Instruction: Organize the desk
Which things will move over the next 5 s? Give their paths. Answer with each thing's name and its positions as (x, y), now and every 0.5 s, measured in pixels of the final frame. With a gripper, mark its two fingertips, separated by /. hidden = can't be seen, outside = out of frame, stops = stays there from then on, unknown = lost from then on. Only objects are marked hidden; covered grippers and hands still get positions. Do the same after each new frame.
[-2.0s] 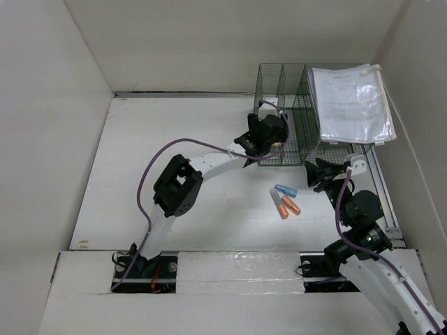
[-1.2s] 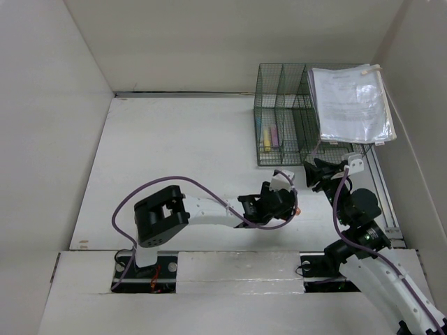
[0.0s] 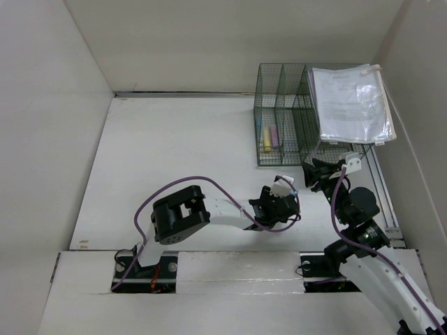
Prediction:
robot's left gripper: (269, 204)/(283, 209) (268, 204)/(275, 206) (263, 156)/(270, 157) (274, 128)/(280, 128) (271, 130)/(283, 130) (261, 149)/(272, 150) (284, 196)/(301, 204) (287, 204)/(304, 212) (287, 203)/(302, 210) (282, 201)/(293, 206) (275, 200)/(291, 208)
robot's right gripper: (302, 161)/(311, 158) (303, 161)/(312, 158) (303, 161)/(312, 158) (303, 161)/(312, 158) (303, 161)/(312, 158) (309, 159)/(310, 159) (312, 160)/(320, 159) (311, 161)/(324, 158) (309, 161)/(321, 158) (307, 161)/(320, 158) (305, 162)/(317, 158)

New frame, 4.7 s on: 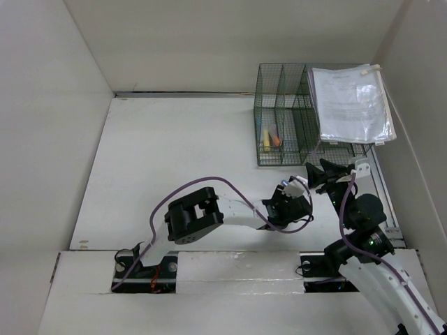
orange translucent capsule-shaped case: hidden hidden hidden (286, 194) hidden hidden hidden hidden (301, 140) (298, 141) (293, 145)
robot's left gripper: (278, 201)/(289, 207) (278, 199)/(293, 206) (282, 197)/(292, 201) (274, 197)/(289, 203) (282, 193)/(294, 198) (282, 193)/(289, 196) (270, 194)/(276, 197) (281, 164)/(287, 167) (291, 143)/(297, 146) (287, 146)/(292, 148) (285, 152)/(290, 155)

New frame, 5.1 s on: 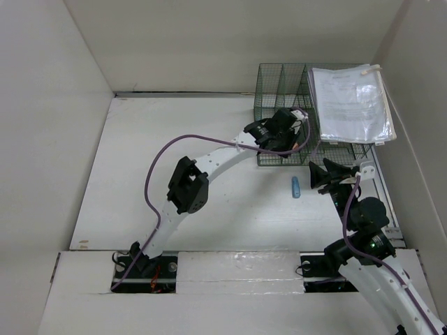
blue translucent capsule-shaped case: (295, 187) (295, 187) (295, 187) (295, 187) hidden hidden hidden hidden (286, 191) stops
robot's left gripper: (285, 152)/(290, 155) (285, 151)/(291, 154) (285, 150)/(294, 154) (281, 161)/(301, 168) (284, 184)/(300, 191) (293, 182)/(304, 187) (292, 180)/(301, 185) (295, 177)/(299, 179) (286, 169)/(290, 170) (287, 158)/(301, 162) (279, 182)/(291, 186)
robot's right gripper: (310, 161)/(323, 158) (310, 161)/(323, 158) (310, 161)/(322, 158) (317, 159)/(319, 159) (319, 160)/(329, 159) (316, 161)/(326, 159) (316, 161)/(326, 159) (315, 161)/(325, 159) (319, 161)/(328, 159) stops

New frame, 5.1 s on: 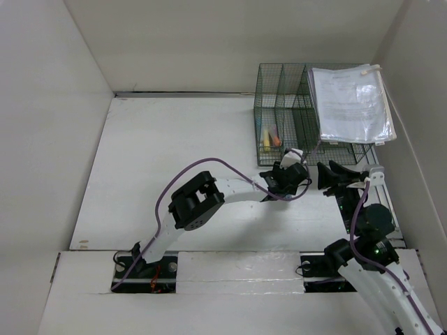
robot's left gripper: (280, 181)/(292, 185) (281, 182)/(291, 185) (282, 181)/(287, 183) (280, 182)/(285, 184) (291, 144)/(297, 146) (293, 129)/(299, 130) (294, 124)/(299, 125) (290, 130)/(296, 131) (287, 133)/(293, 134) (287, 133)/(294, 134) (286, 137)/(293, 138)

